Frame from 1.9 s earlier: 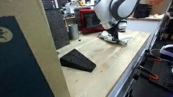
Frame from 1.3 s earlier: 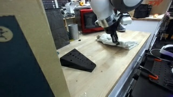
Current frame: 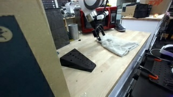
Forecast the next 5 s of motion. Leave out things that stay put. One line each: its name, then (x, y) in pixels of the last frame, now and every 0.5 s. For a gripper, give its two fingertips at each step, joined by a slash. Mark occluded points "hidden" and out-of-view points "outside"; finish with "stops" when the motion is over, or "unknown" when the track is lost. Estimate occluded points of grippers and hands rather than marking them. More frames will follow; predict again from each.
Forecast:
gripper: (104, 36)/(100, 40) (98, 34)/(93, 38) (97, 35)/(93, 39) (96, 38)/(94, 40) (96, 39)/(96, 39) (97, 36)/(97, 37) (100, 35)/(97, 38) (100, 38)/(99, 40) (101, 38)/(101, 38) (103, 36)/(102, 36) (98, 37)/(98, 37)

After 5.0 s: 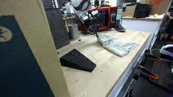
light grey cloth: (117, 44) (112, 43) (106, 41) (107, 42) (108, 43) (109, 43) (110, 44) stops
gripper: (98, 37)/(98, 37) (92, 34)/(92, 34) (91, 28)/(91, 29) (96, 26)/(96, 26) (100, 29)/(100, 29) (105, 31)/(104, 31) (105, 34)/(105, 34) (109, 31)/(106, 34) (111, 25)/(106, 30) (103, 33)/(100, 37) (103, 32)/(99, 37)

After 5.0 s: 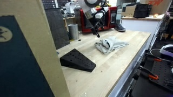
light grey cloth: (110, 45) (110, 45) (110, 45) (111, 43) (111, 41) stops
gripper: (103, 32)/(99, 37) (106, 34)/(102, 41) (107, 37)/(103, 42) (107, 38)/(106, 39) (108, 34)/(108, 34) (112, 28)/(110, 30) (113, 25)/(109, 32) (112, 29)/(107, 36) (112, 31)/(106, 38) (116, 29)/(111, 36) (120, 26)/(116, 33)

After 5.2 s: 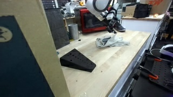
gripper: (119, 26)/(116, 33) (115, 31)/(113, 38) (117, 29)/(117, 37) (119, 25)/(120, 32) (116, 30)/(115, 37) (113, 34)/(112, 41) (111, 34)/(110, 41) (110, 33)/(110, 40) (111, 34)/(113, 39) (110, 32)/(112, 37) (110, 35)/(112, 39)

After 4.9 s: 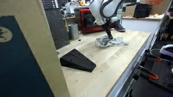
gripper: (110, 34)/(112, 39) (110, 37)/(111, 39) (110, 37)/(110, 37) (110, 33)/(110, 33) (115, 28)/(115, 28) (121, 28)/(121, 28) (126, 28)/(126, 28) (126, 27)/(131, 30) (118, 25)/(124, 31) (106, 32)/(107, 37) (96, 33)/(96, 37)

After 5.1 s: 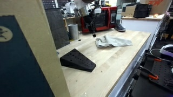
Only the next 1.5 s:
gripper: (96, 32)/(95, 37) (96, 27)/(94, 31) (101, 15)/(100, 18) (104, 8)/(103, 10)

